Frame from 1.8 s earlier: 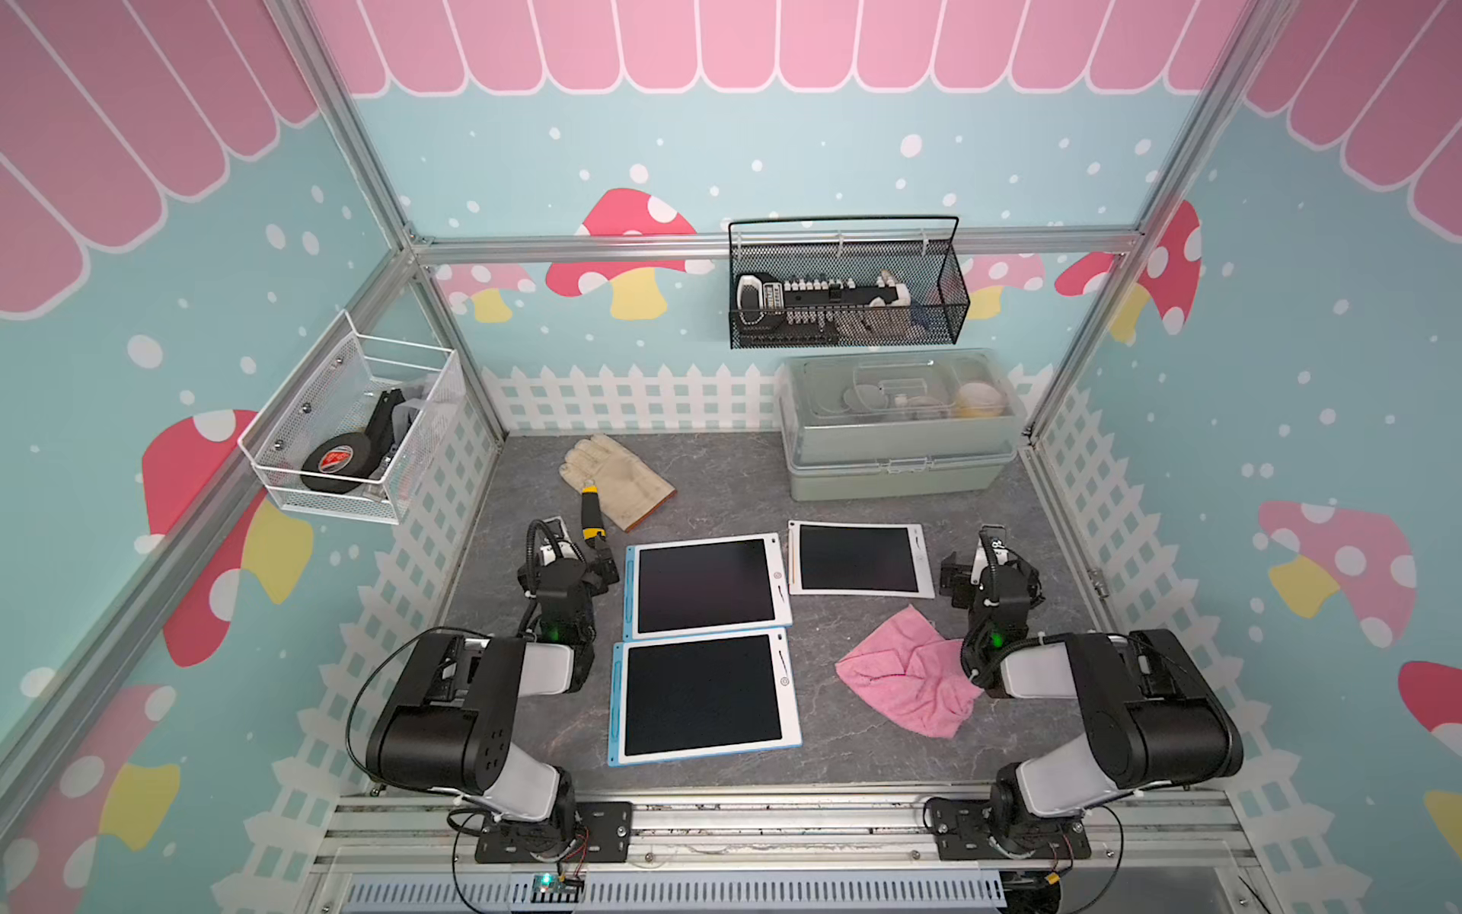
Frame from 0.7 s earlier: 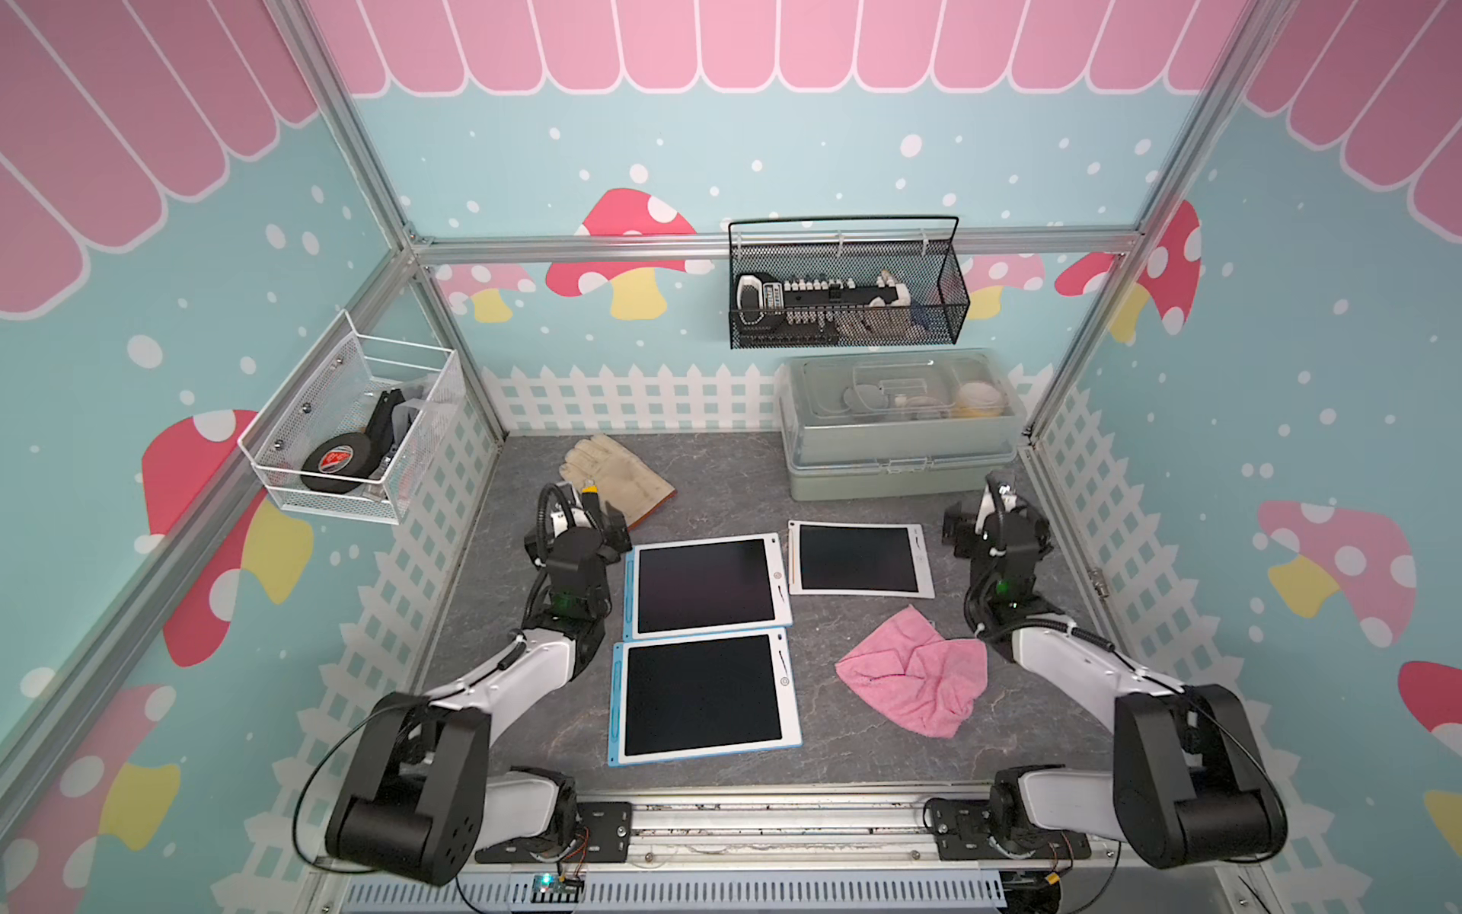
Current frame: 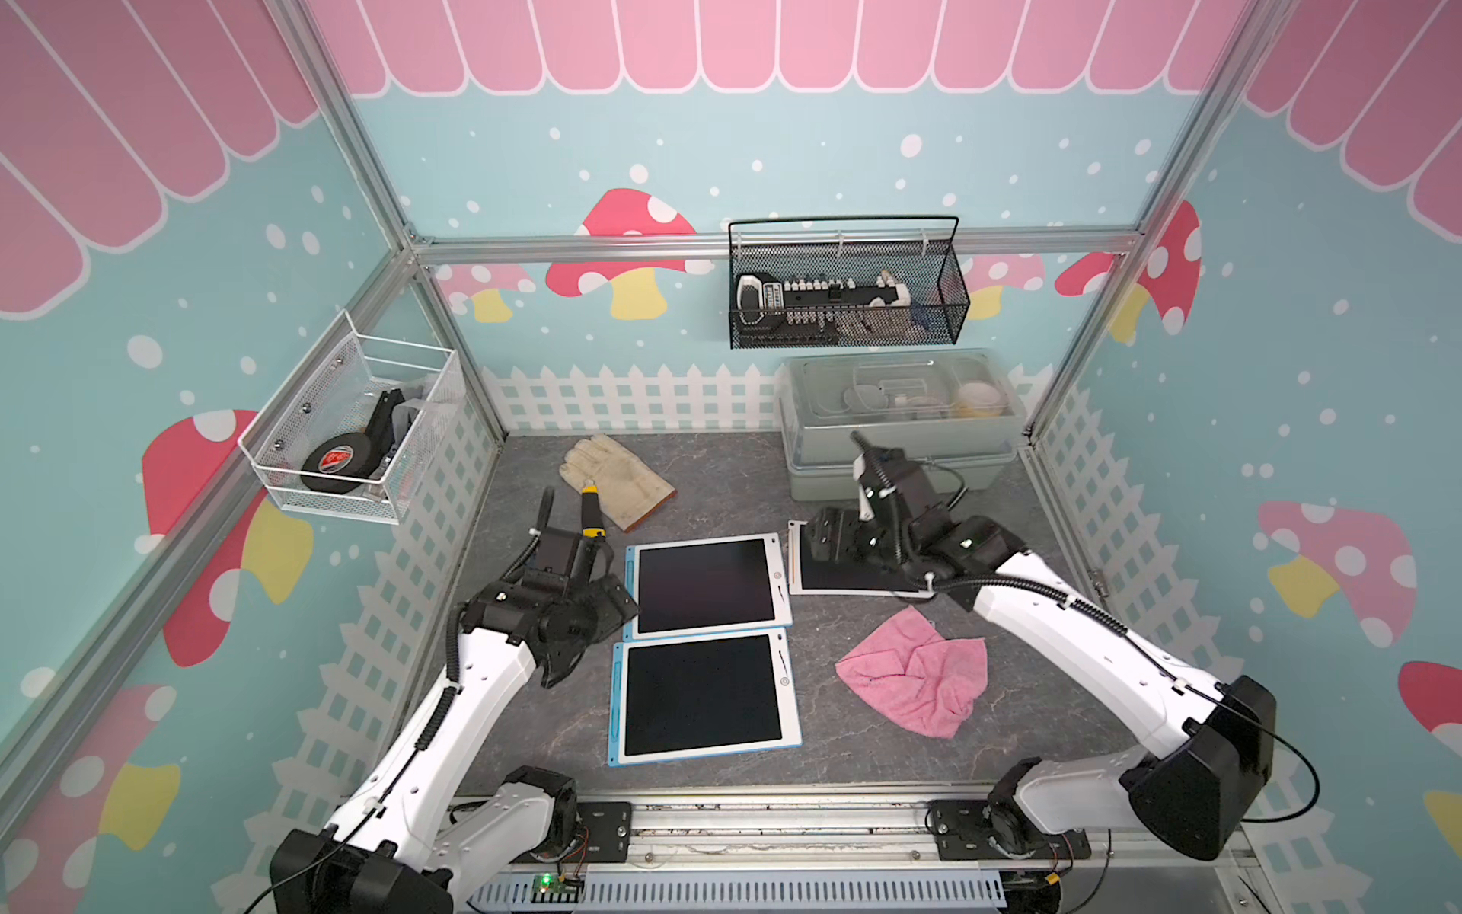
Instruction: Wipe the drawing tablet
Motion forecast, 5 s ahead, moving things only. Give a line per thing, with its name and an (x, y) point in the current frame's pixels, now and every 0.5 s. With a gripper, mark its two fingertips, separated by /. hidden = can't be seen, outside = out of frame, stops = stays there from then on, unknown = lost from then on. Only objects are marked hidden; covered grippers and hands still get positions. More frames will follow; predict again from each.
blue-edged drawing tablet: (704, 695) (704, 695) (704, 695) (719, 686) (729, 681) (729, 681) (729, 681) (729, 681) (729, 681) (734, 678) (740, 673)
pink cloth: (914, 672) (914, 672) (914, 672) (914, 672) (912, 673) (897, 659) (872, 634) (834, 618) (790, 624) (752, 632) (734, 637)
robot's left gripper: (574, 642)/(626, 601) (594, 689)/(637, 642) (599, 715)/(640, 667) (628, 698)/(664, 653) (636, 697)/(675, 652) (639, 704)/(682, 662) (636, 699)/(677, 659) (638, 696)/(648, 689) (635, 692)/(647, 684) (642, 692)/(652, 684) (650, 684)/(657, 679)
robot's right gripper: (813, 522)/(864, 528) (774, 658)/(820, 670) (751, 663)/(792, 677) (760, 652)/(803, 666) (829, 608)/(876, 619) (899, 664)/(956, 683) (906, 669)/(908, 670) (850, 622)/(852, 622) (806, 622)/(808, 622) (755, 631)/(757, 631) (802, 633)/(805, 632)

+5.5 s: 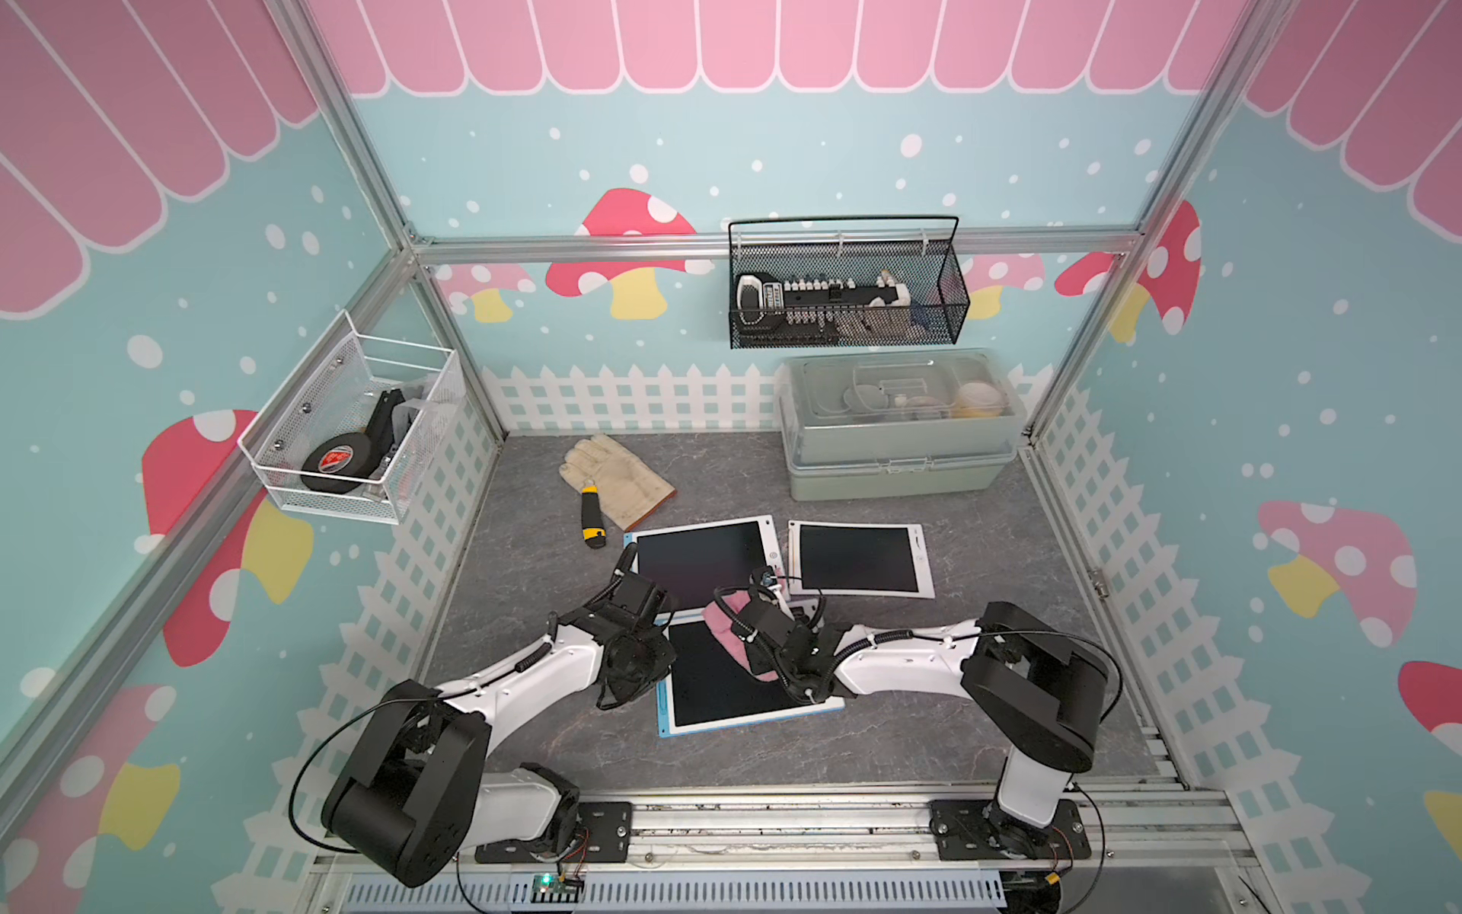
pink cloth: (742, 635) (771, 628) (764, 632) (790, 613) (805, 619) (792, 643) (761, 673) (754, 682) (740, 683) (726, 660) (717, 630)
robot's right gripper: (763, 628)/(765, 628) (784, 633)/(786, 633) (812, 625)/(814, 625) (816, 605)/(818, 604) (800, 627)/(802, 626) (779, 655)/(781, 654) (774, 675)/(776, 674) (803, 681)/(805, 680) (822, 679)/(824, 678) (792, 650)/(794, 650) (717, 626)/(718, 626)

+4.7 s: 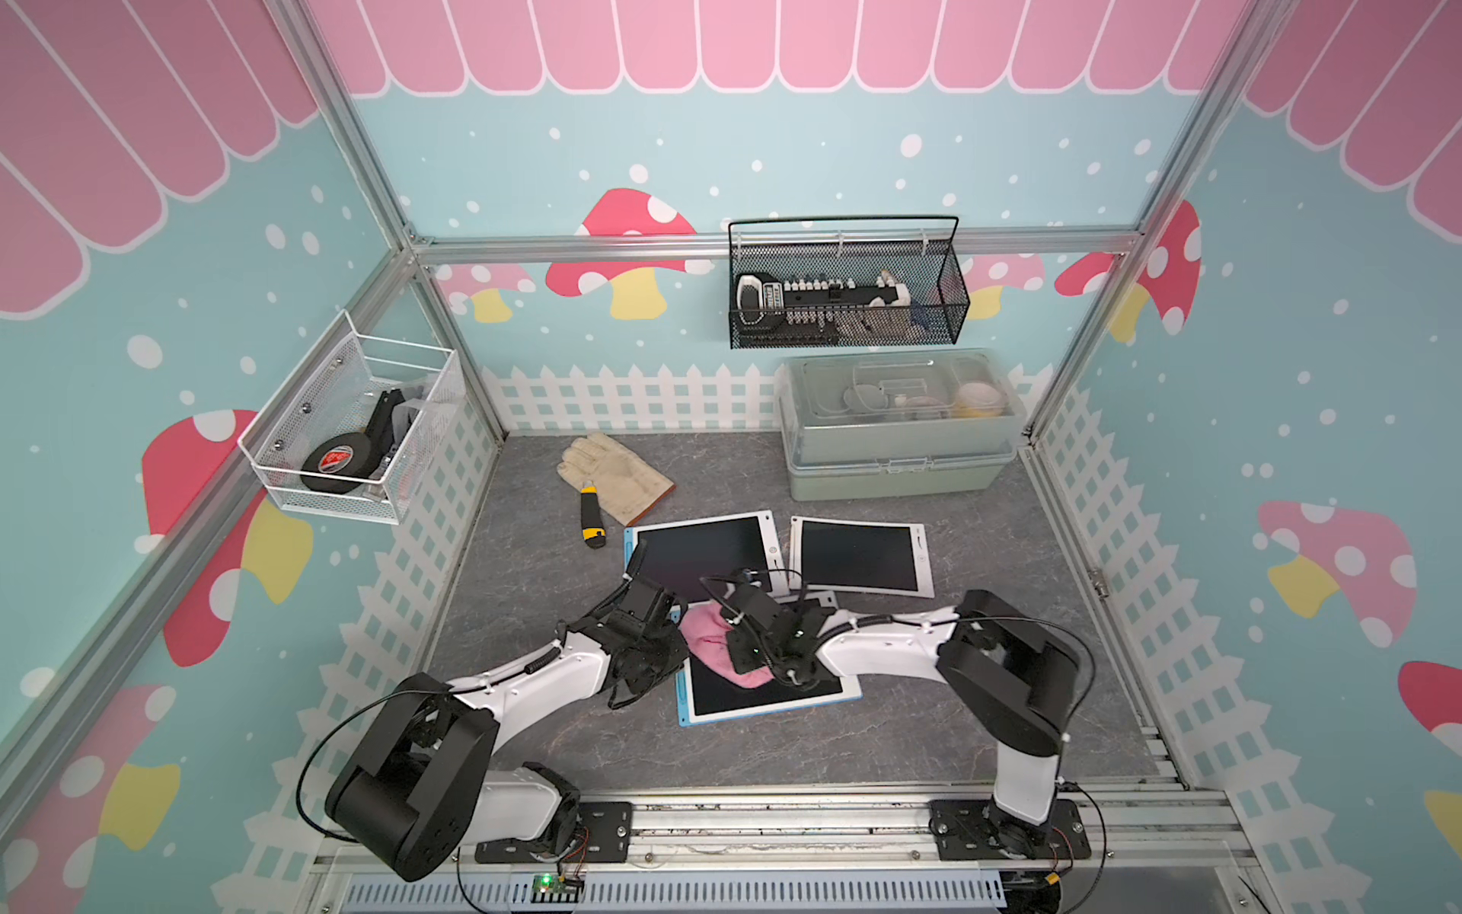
blue-edged drawing tablet: (765, 656) (765, 656) (765, 656) (789, 669) (797, 672) (797, 672) (797, 672) (798, 672) (805, 670) (821, 660) (821, 658)
pink cloth: (724, 642) (713, 622) (708, 617) (725, 630) (780, 635) (785, 634) (771, 630) (745, 638) (736, 649) (739, 638) (736, 624)
robot's left gripper: (675, 666)/(679, 663) (675, 669)/(678, 666) (672, 675)/(675, 672) (636, 717)/(648, 706) (671, 657)/(686, 645) (701, 646)/(714, 638) (697, 696)/(709, 688) (702, 724)/(715, 714) (713, 724)/(721, 718) (715, 724)/(720, 720) (709, 718)/(725, 707)
robot's right gripper: (743, 640)/(745, 639) (720, 618)/(722, 618) (713, 618)/(715, 618) (735, 628)/(737, 627) (790, 628)/(792, 627) (821, 650)/(823, 649) (789, 620)/(790, 619) (751, 631)/(753, 631) (731, 654)/(732, 652) (732, 648)/(733, 648) (732, 636)/(733, 635)

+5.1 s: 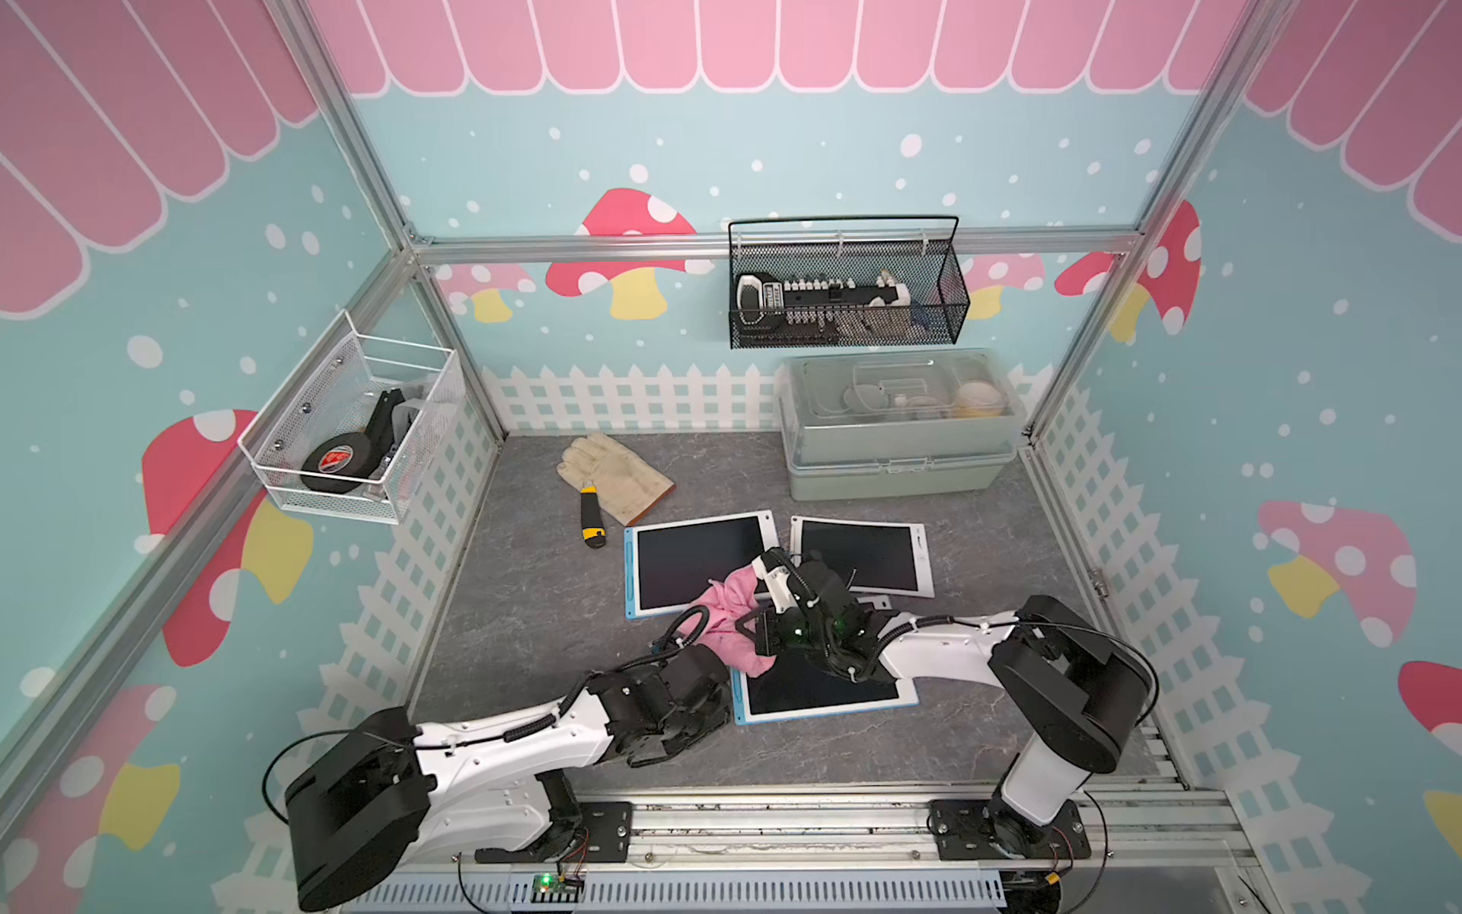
pink cloth: (736, 622) (754, 631) (731, 631) (720, 624) (756, 654) (797, 636) (816, 649) (785, 651) stops
robot's left gripper: (713, 718)/(729, 707) (730, 713)/(746, 703) (733, 716)/(742, 710) (733, 716)/(738, 713) (728, 718)/(733, 716) (688, 648)/(696, 641) (739, 642)/(746, 638) stops
robot's right gripper: (738, 624)/(739, 624) (754, 635)/(755, 635) (727, 644)/(729, 644) (722, 641)/(723, 641) (749, 664)/(750, 664) (808, 639)/(809, 638) (832, 644)/(834, 643) (792, 647)/(794, 647) (755, 655)/(757, 655) stops

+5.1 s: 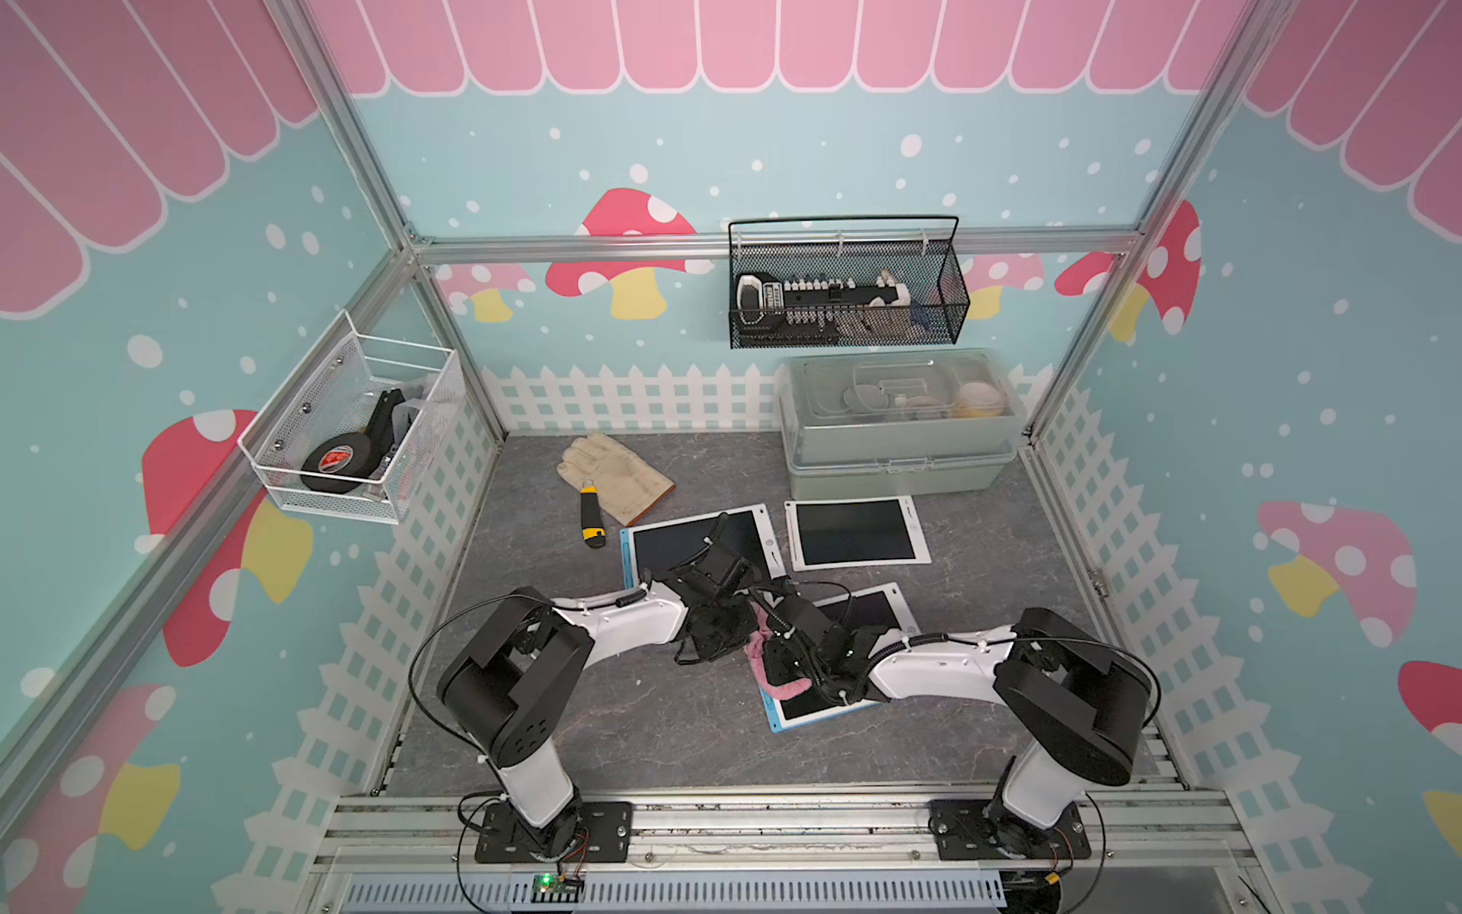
pink cloth: (777, 649) (774, 654) (781, 676) (799, 696) (780, 719) (829, 708) (930, 683) (998, 668) stops
robot's left gripper: (748, 640)/(748, 640) (750, 639)/(751, 639) (748, 640)/(749, 639) (752, 639)/(753, 639) (754, 638)/(755, 638) (755, 639)/(756, 638) (744, 645)/(754, 640) (753, 655)/(771, 642) (761, 661)/(783, 646) stops
robot's right gripper: (768, 650)/(770, 650) (762, 654)/(764, 654) (764, 676)/(766, 675) (764, 711)/(765, 710) (787, 722)/(789, 721) (821, 716)/(823, 716) (990, 641)/(993, 642) (988, 639)/(1025, 654) (919, 609)/(959, 616) (900, 633)/(938, 640) (895, 628)/(930, 636)

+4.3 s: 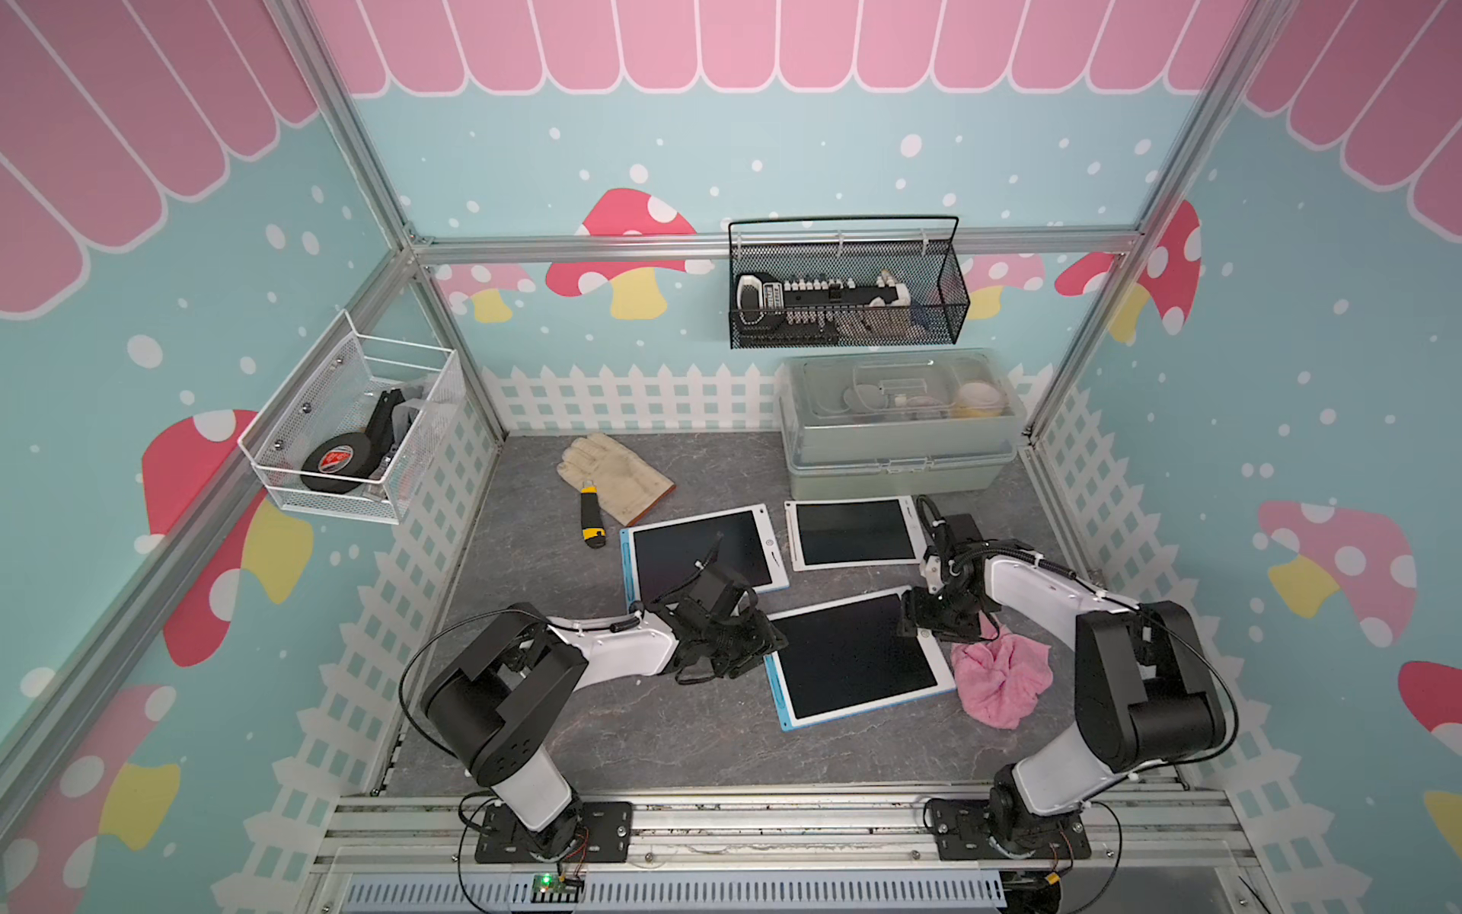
blue-edged drawing tablet: (857, 658) (841, 653) (826, 647) (811, 642) (808, 644) (806, 643) (804, 642) stops
robot's left gripper: (765, 660)/(787, 644) (766, 659)/(787, 643) (760, 652)/(781, 636) (766, 617)/(786, 601) (720, 628)/(747, 610) (717, 643)/(745, 625) (727, 637)/(754, 618) (715, 619)/(743, 599) (709, 624)/(739, 607) (721, 621)/(752, 605) (715, 605)/(746, 589)
robot's right gripper: (901, 631)/(939, 637) (896, 630)/(932, 638) (889, 621)/(922, 630) (863, 620)/(891, 631) (859, 622)/(887, 633) stops

